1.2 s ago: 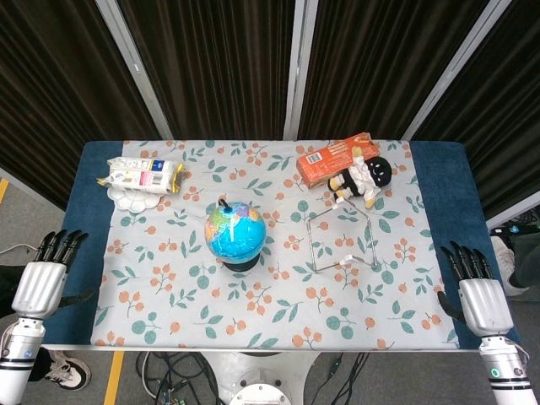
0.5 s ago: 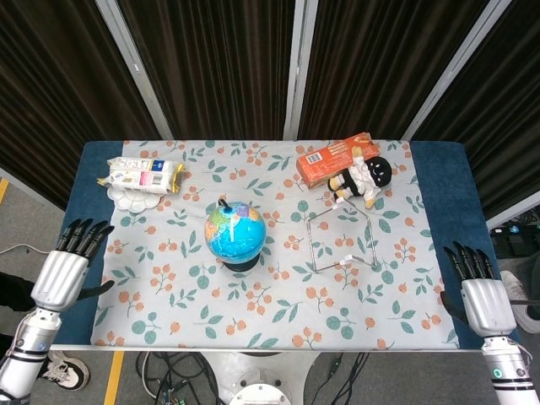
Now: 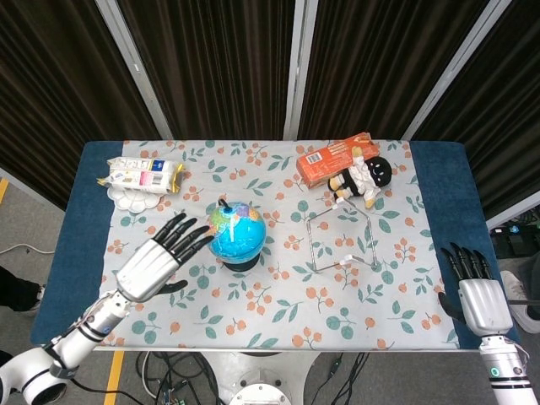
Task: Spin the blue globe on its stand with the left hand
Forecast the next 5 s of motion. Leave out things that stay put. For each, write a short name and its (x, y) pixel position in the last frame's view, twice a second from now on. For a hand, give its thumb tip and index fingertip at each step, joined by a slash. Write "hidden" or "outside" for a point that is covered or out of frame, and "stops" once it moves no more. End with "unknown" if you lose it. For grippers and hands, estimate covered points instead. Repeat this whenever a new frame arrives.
left hand: (187, 283)/(213, 237) (210, 285)/(243, 245) (209, 284)/(243, 244) (198, 281)/(229, 239) (196, 277)/(225, 235) (212, 281)/(245, 242) (203, 281)/(235, 241) (186, 278)/(212, 235) (187, 277)/(212, 234) (208, 282)/(239, 243) (200, 281)/(230, 241)

